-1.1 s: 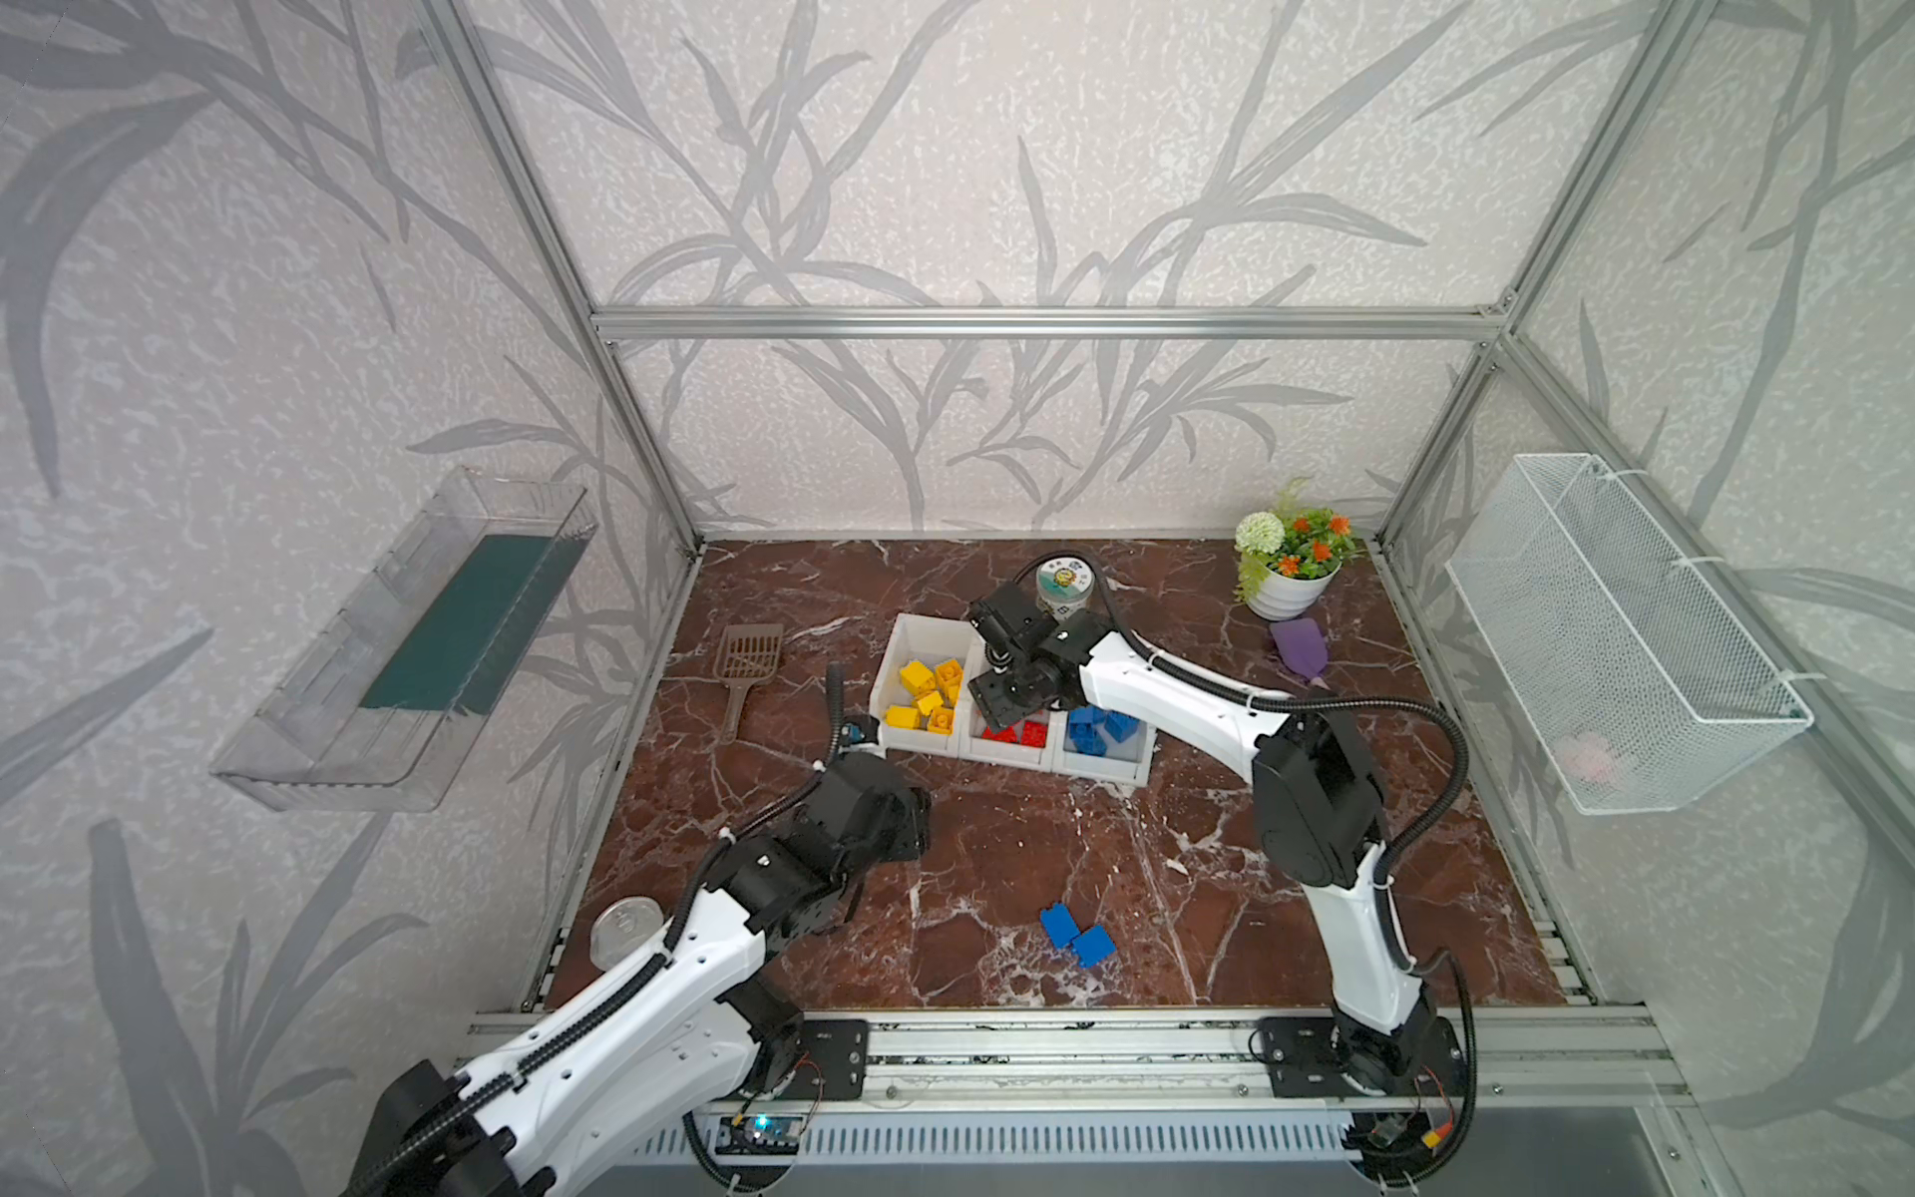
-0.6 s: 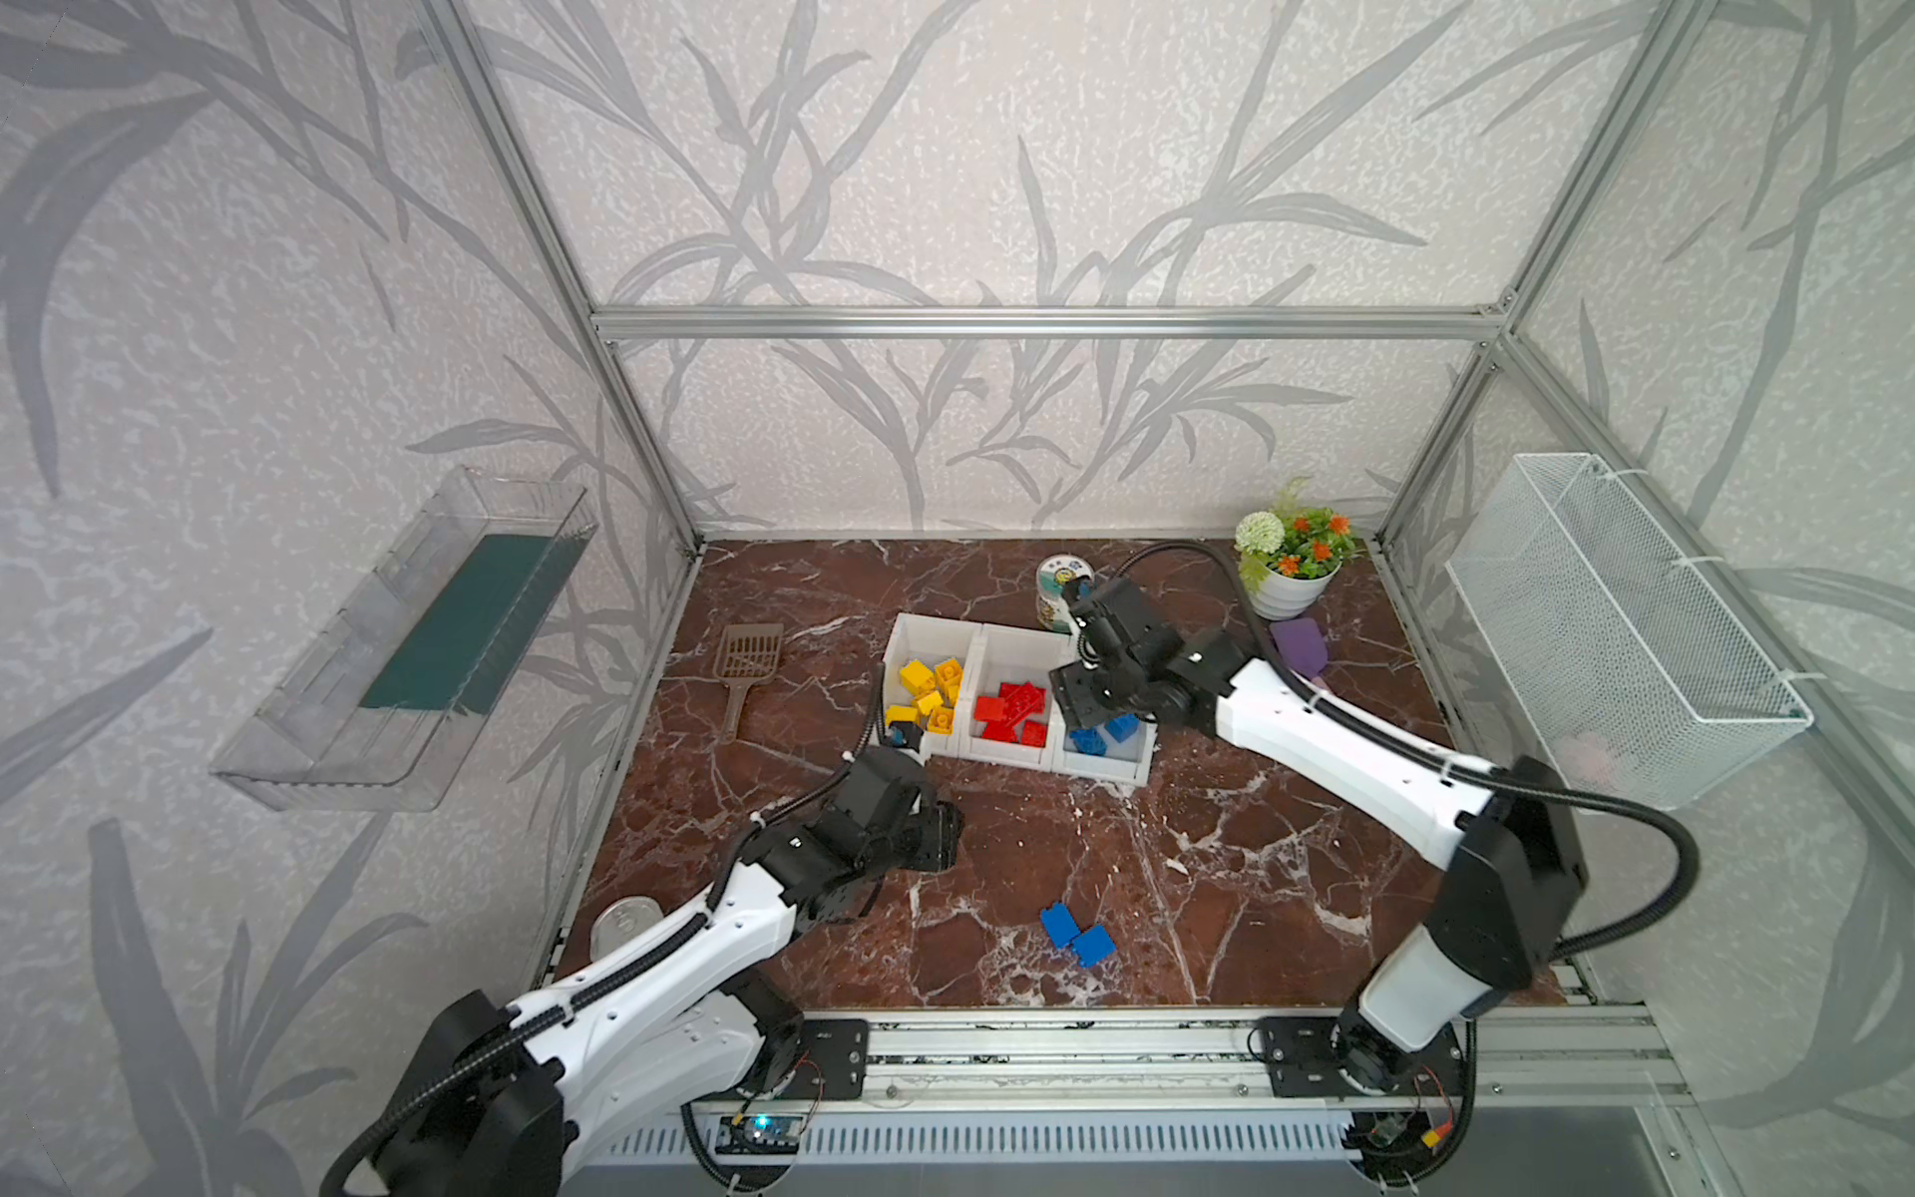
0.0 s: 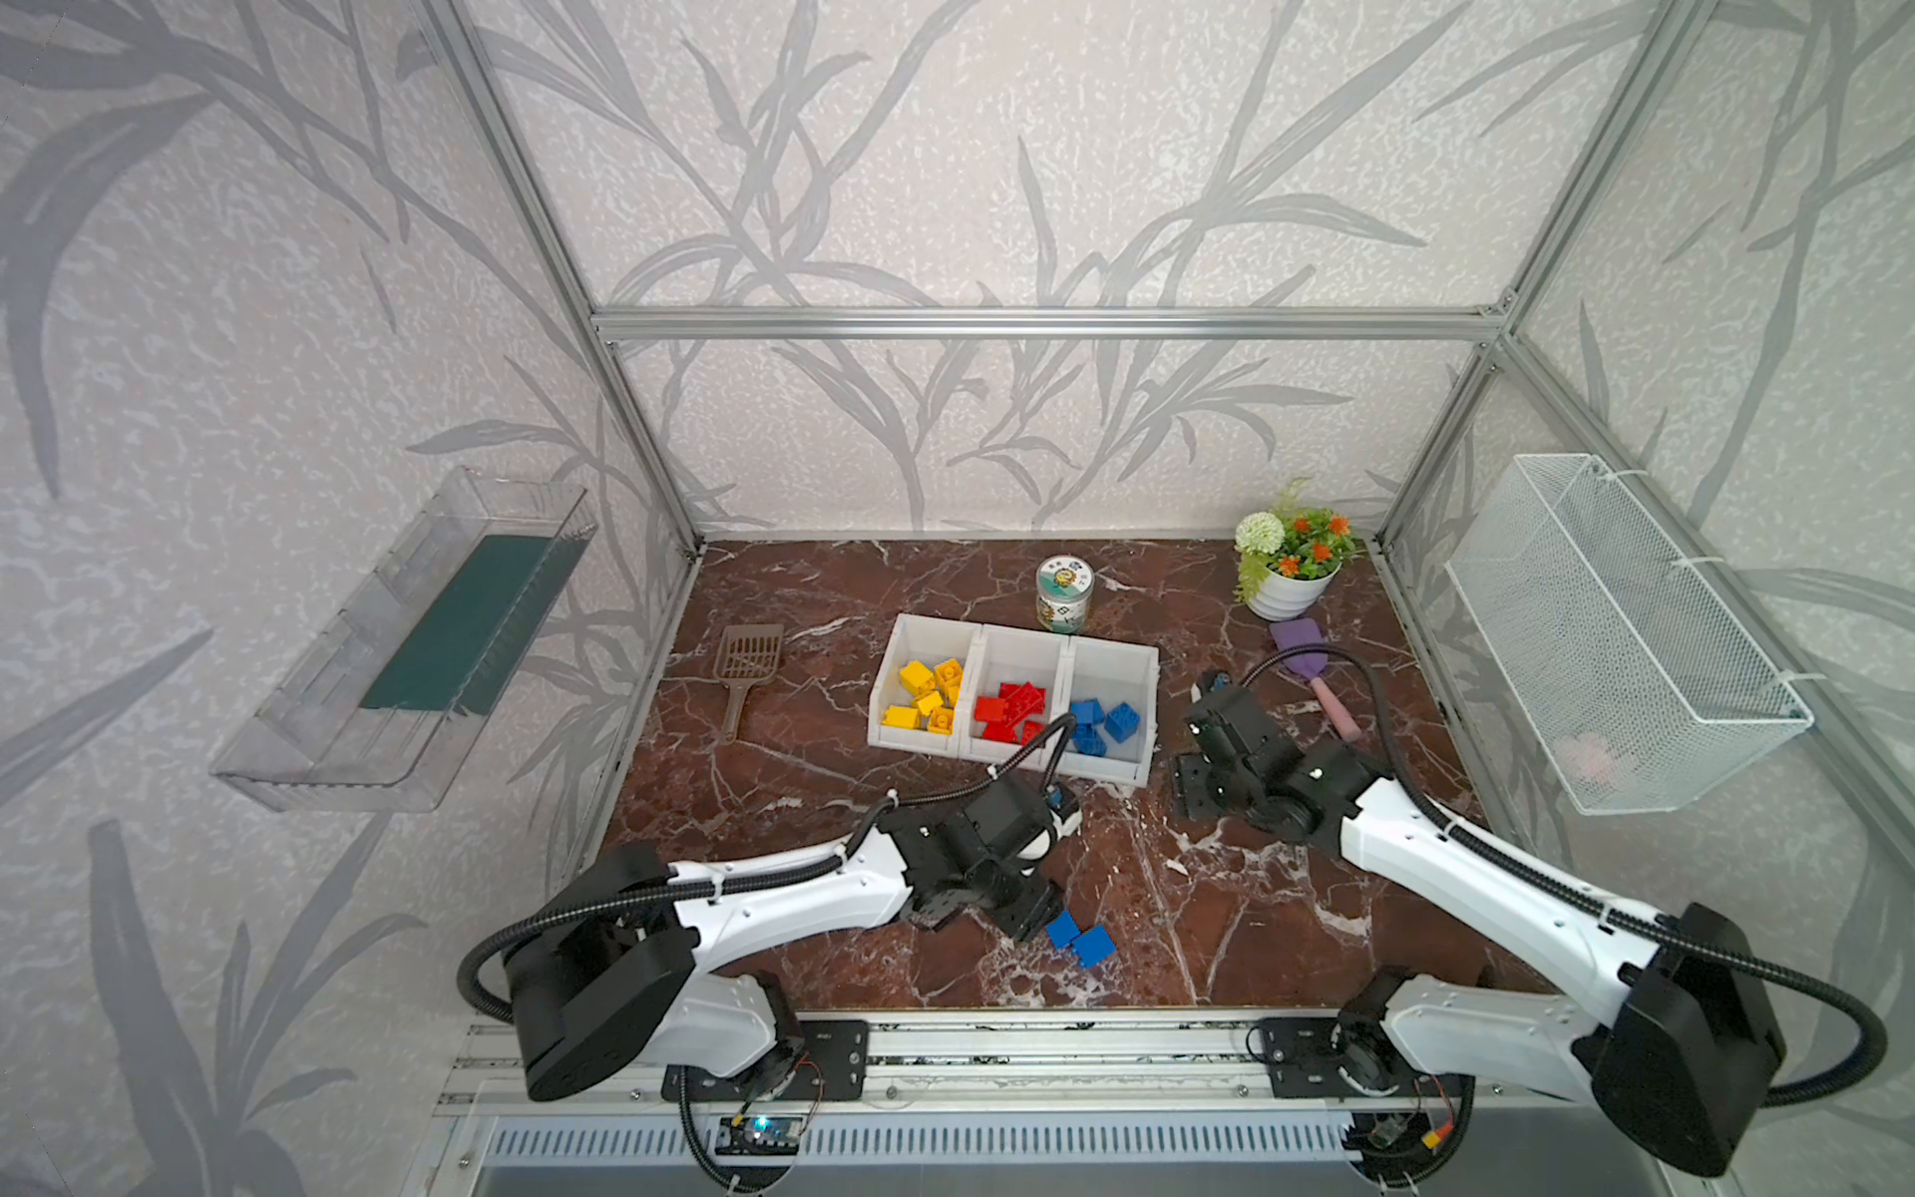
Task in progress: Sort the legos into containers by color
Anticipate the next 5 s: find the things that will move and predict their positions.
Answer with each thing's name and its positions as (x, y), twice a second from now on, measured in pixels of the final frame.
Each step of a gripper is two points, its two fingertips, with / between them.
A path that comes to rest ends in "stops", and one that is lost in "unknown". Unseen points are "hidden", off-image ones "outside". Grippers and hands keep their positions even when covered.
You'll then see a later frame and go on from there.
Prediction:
blue lego brick: (1059, 925) hidden hidden hidden hidden (1122, 688) (1122, 688) (1122, 688) (1122, 688) hidden hidden
left gripper: (1029, 937)/(1059, 901) (1037, 940)/(1067, 907) (1044, 944)/(1074, 913) (1059, 898)/(1088, 868) (1078, 818)/(1105, 788) (1098, 739)/(1122, 709) (1086, 709)/(1104, 676) (1076, 718)/(1094, 681) (1071, 715)/(1086, 676) (1038, 715)/(1050, 676) (1001, 750)/(1012, 707)
right gripper: (1176, 778)/(1185, 814) (1187, 784)/(1196, 821) (1198, 791)/(1207, 829) (1199, 801)/(1208, 840) (1191, 814)/(1200, 853) (1184, 827)/(1193, 866) (1122, 907)/(1143, 946) (1074, 942)/(1095, 980) (1071, 937)/(1092, 973) (1107, 763)/(1122, 799) (1084, 670)/(1099, 702)

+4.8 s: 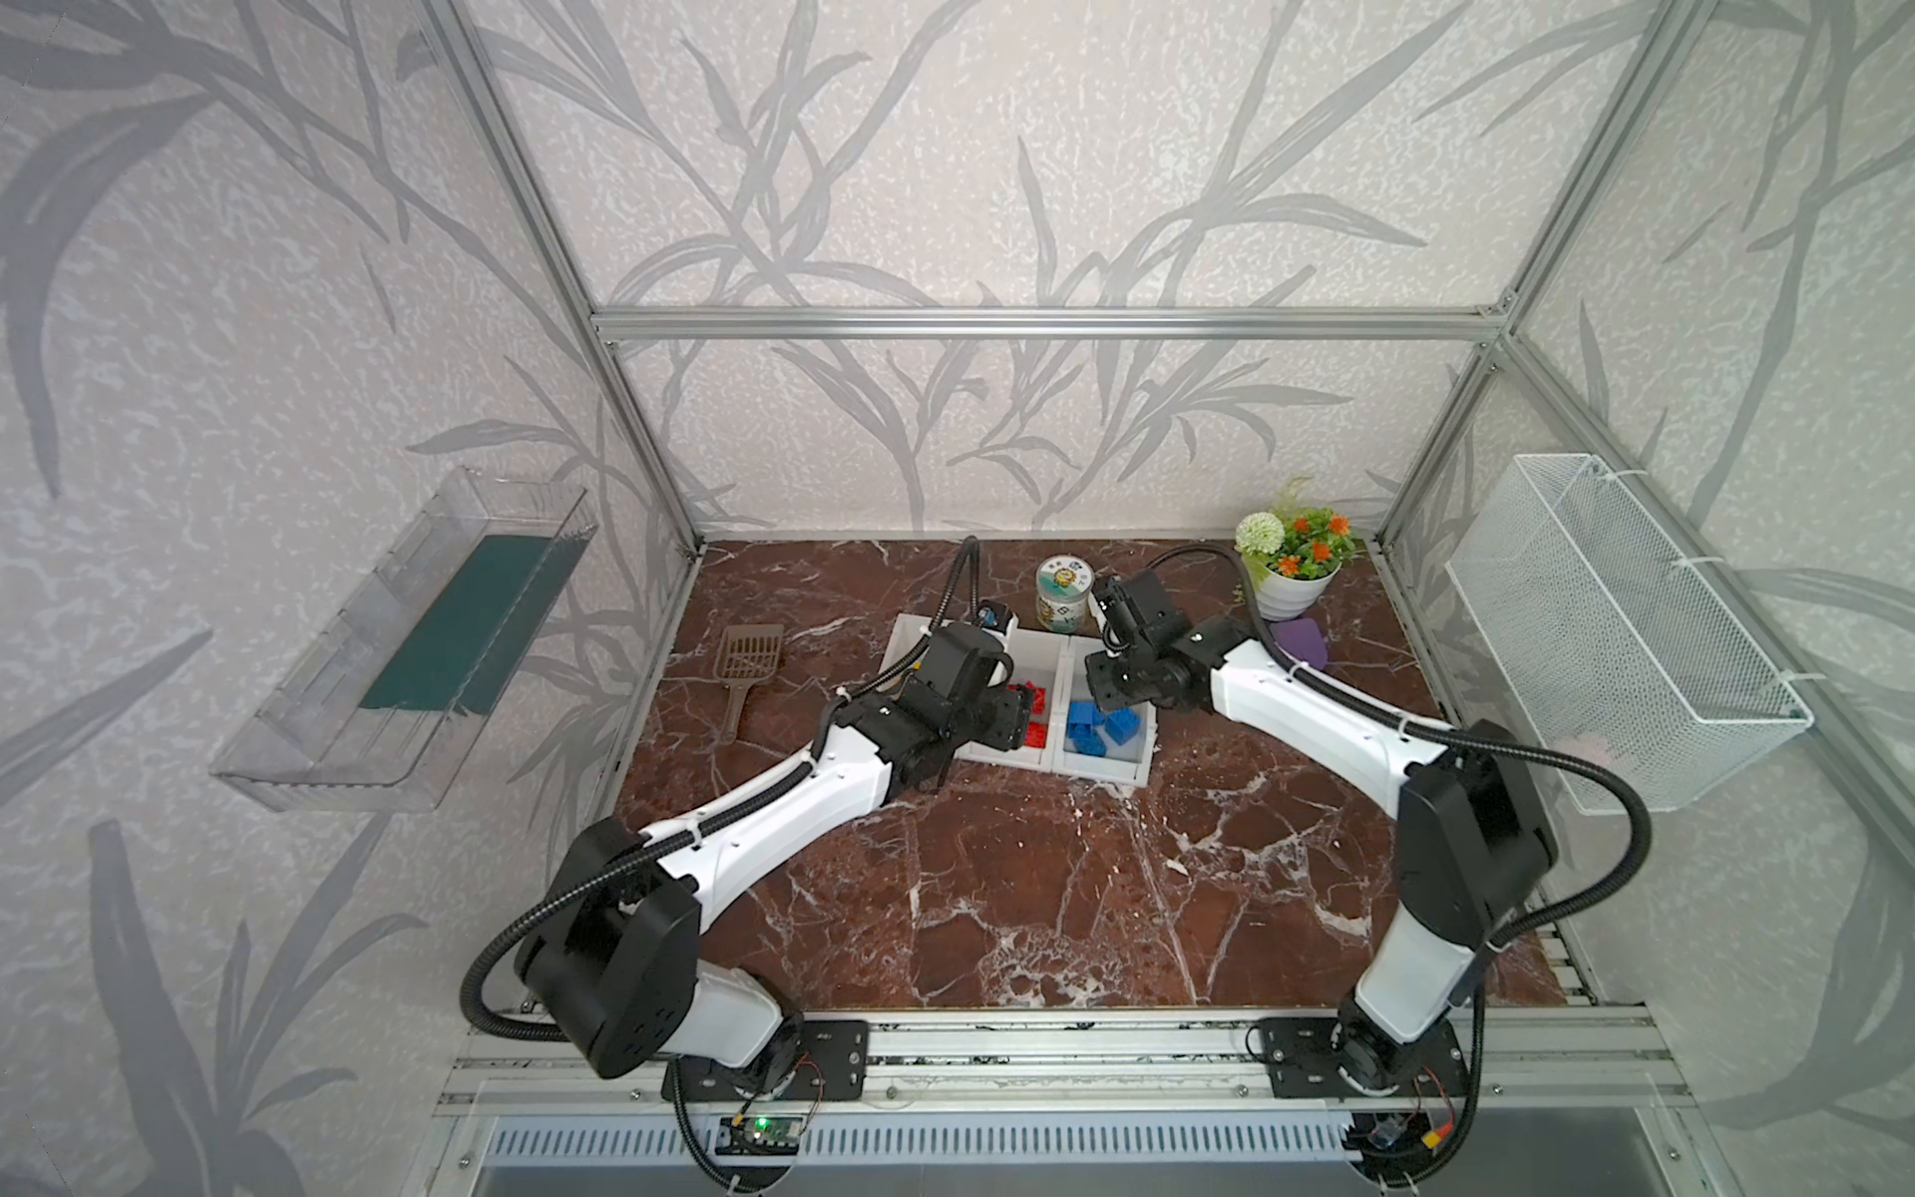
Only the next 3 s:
left gripper: (1014, 745)/(1026, 703) (981, 757)/(990, 712) (892, 769)/(895, 730) (857, 749)/(858, 712) (829, 734)/(829, 698) stops
right gripper: (1089, 673)/(1104, 703) (1077, 664)/(1092, 700) (1182, 685)/(1188, 718) (1210, 709)/(1214, 740) (1232, 726)/(1235, 756) stops

